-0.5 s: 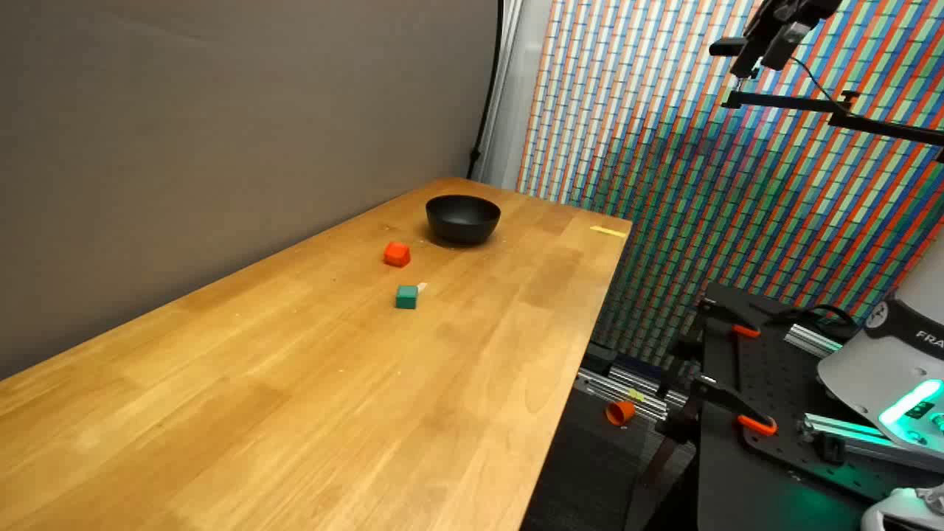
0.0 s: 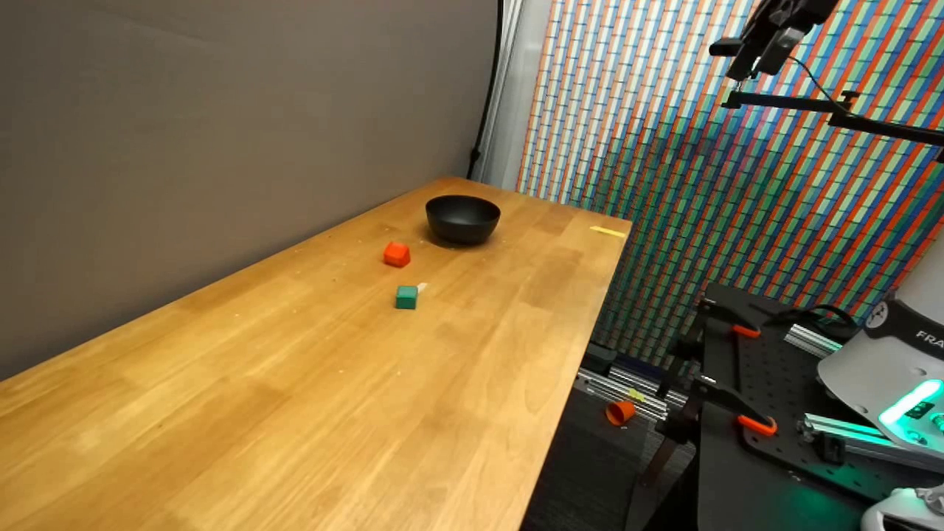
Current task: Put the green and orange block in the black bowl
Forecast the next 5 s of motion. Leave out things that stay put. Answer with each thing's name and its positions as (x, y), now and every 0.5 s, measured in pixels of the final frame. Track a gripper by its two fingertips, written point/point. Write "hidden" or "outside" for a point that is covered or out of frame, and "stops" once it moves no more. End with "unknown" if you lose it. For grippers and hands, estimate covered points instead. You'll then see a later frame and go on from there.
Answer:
green block: (407, 296) (407, 296) (407, 296) (407, 296) (407, 296) (408, 289) (414, 251) (420, 212) (425, 184) hidden hidden
gripper: (731, 79)/(759, 74) (632, 150)/(650, 167) (553, 200)/(568, 224) (464, 238)/(474, 265) (414, 256)/(420, 283) (399, 277)/(403, 303) (402, 289)/(404, 301) (398, 248)/(397, 259) (436, 165)/(433, 177) (470, 170)/(466, 183) (475, 185)/(468, 206)

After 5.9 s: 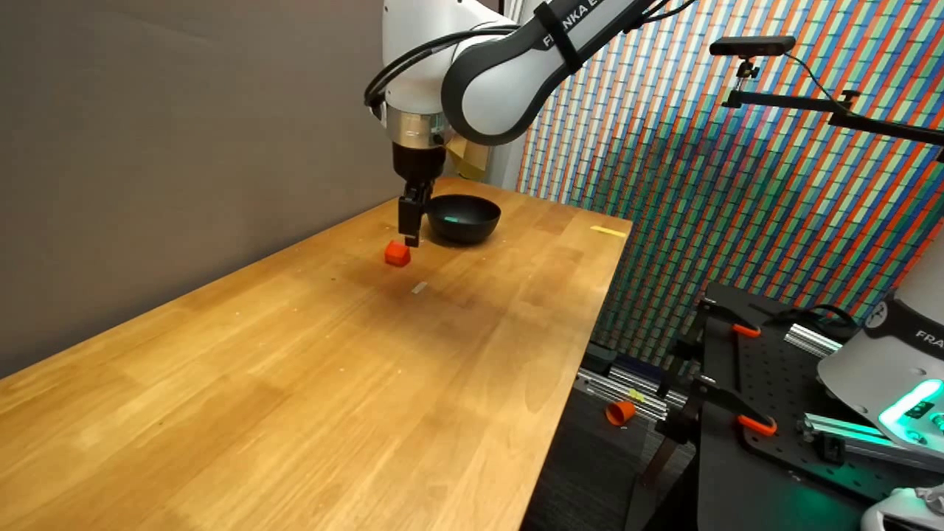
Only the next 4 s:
orange block: (397, 254) (397, 254) (397, 254) (398, 255) (393, 222) (440, 189) (467, 213) (468, 223) (468, 223)
gripper: (422, 213)/(412, 244) (412, 233)/(404, 264) (404, 239)/(398, 270) (398, 248)/(394, 268) (390, 224)/(387, 237) (437, 164)/(431, 178) (486, 183)/(477, 205) (491, 202)/(478, 230) (533, 185)/(524, 201)

